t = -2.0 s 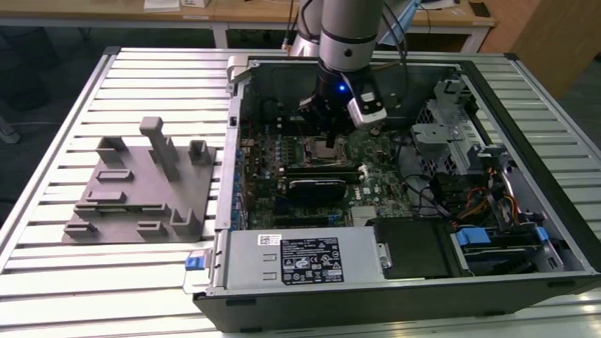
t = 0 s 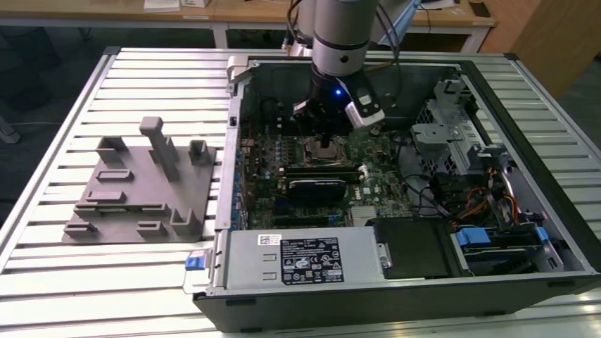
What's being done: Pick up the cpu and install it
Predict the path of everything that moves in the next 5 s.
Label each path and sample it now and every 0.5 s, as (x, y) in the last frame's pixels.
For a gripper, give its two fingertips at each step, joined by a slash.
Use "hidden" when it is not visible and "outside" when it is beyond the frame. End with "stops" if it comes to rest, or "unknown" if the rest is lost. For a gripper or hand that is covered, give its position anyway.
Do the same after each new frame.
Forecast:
gripper: (324, 149)/(323, 149) (320, 150)/(320, 150) (315, 152)/(315, 152) (312, 154)/(312, 154) (310, 155)/(309, 155) (309, 156)/(309, 156) (309, 157)/(309, 157) (308, 157)/(308, 157) (307, 157)/(307, 157) (307, 156)/(307, 156) (308, 152)/(308, 152)

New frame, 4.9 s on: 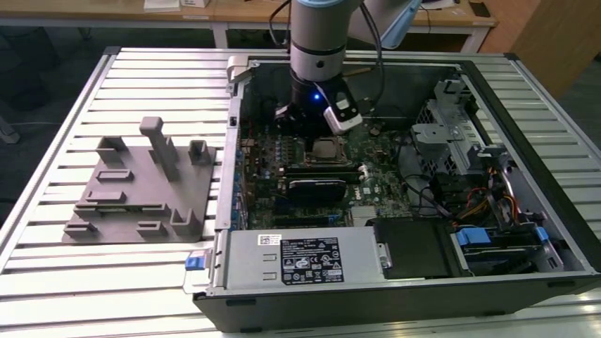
gripper: (308, 153)/(307, 153) (309, 149)/(308, 149) (309, 148)/(308, 148) (313, 148)/(312, 148) (320, 148)/(320, 148) (324, 147)/(324, 147) (325, 144)/(325, 144) stops

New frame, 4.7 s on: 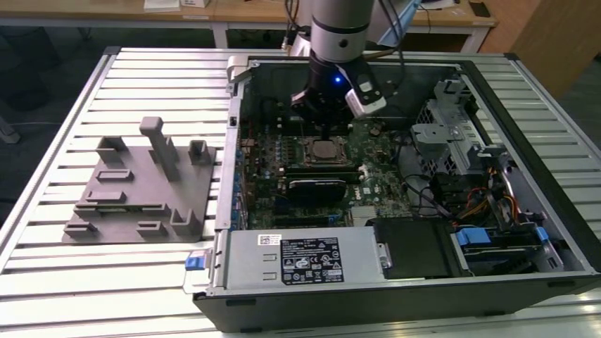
gripper: (323, 142)/(323, 142) (321, 142)/(320, 142) (316, 142)/(316, 142) (310, 142)/(309, 142) (303, 142)/(302, 142) (296, 142)/(296, 142) (292, 139)/(292, 139) (292, 136)/(291, 136) (291, 132)/(291, 132) (291, 127)/(291, 127) (291, 122)/(290, 122)

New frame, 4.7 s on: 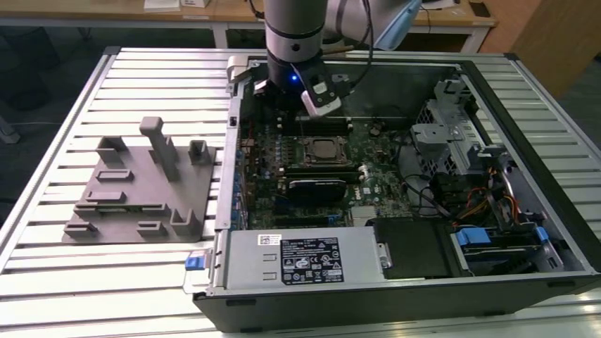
thin metal socket lever: (300, 127) (300, 127) (300, 126) (301, 126) (305, 125) (310, 126) (314, 127) (318, 129) stops
gripper: (291, 125)/(291, 125) (291, 121)/(290, 121) (291, 121)/(290, 121) (294, 121)/(294, 121) (300, 121)/(300, 121) (306, 121)/(306, 121) (307, 121)/(306, 121) (308, 122)/(308, 122) (312, 124)/(312, 124) (316, 125)/(315, 125) (319, 126)/(318, 126)

